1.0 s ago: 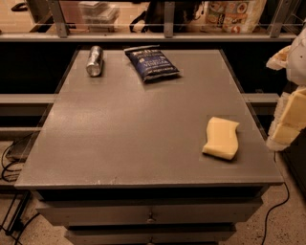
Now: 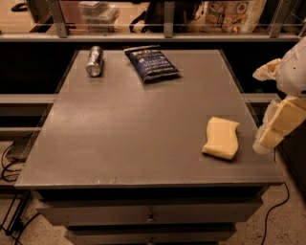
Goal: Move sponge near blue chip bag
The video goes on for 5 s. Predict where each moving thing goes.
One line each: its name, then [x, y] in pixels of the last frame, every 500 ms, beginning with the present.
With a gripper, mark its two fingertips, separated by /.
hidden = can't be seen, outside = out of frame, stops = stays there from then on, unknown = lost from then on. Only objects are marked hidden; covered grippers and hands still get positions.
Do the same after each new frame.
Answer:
yellow sponge: [221, 138] [221, 138] [221, 138] [221, 138] [221, 138] [221, 138] [221, 137] [218, 114] [215, 91] [210, 89] [198, 82]
robot gripper: [258, 149]/[254, 75] [244, 151]/[244, 83] [231, 154]/[234, 91] [223, 157]/[229, 99] [219, 160]/[225, 108] [218, 158]/[222, 116] [219, 146]/[220, 118] [217, 121]/[218, 95] [215, 96]/[215, 73] [209, 94]/[210, 72] [197, 87]/[201, 68]

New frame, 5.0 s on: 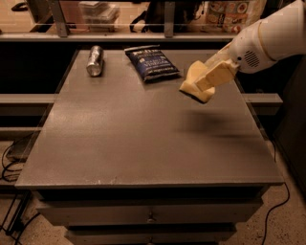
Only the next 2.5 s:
yellow sponge: [198, 82] [187, 75] [179, 72] [176, 69] [182, 69] [186, 70]
robot gripper: [197, 87]/[201, 68] [185, 79]/[191, 63] [175, 75]/[184, 61] [171, 72]/[181, 60] [170, 72]/[183, 58] [169, 73]/[185, 57]

